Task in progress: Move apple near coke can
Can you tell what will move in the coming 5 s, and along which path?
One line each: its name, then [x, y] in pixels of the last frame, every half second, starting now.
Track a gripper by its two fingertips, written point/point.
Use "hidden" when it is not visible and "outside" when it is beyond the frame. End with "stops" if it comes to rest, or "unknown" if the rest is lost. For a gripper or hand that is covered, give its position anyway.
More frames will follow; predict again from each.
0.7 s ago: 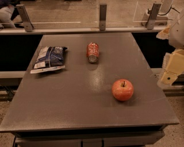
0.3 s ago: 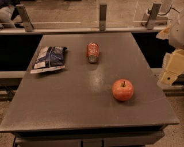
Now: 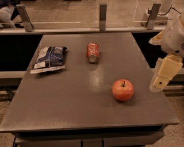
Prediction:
red apple: [123, 90] [123, 90] [123, 90] [123, 90] [122, 83] [122, 72] [121, 61] [120, 61] [113, 58] [106, 55] [106, 58]
robot gripper: [154, 90]/[150, 42] [134, 100]/[130, 55] [125, 103]/[122, 67] [122, 102]/[119, 77] [120, 94]/[119, 74] [119, 82]/[118, 64] [119, 70]/[118, 55] [117, 70]/[117, 55] [109, 66]/[110, 52] [102, 62]/[104, 50] [101, 64]/[104, 52]

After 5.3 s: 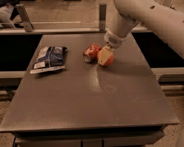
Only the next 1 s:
robot gripper: [101, 64]/[104, 52] [100, 65]/[104, 52] [98, 67]/[103, 50]

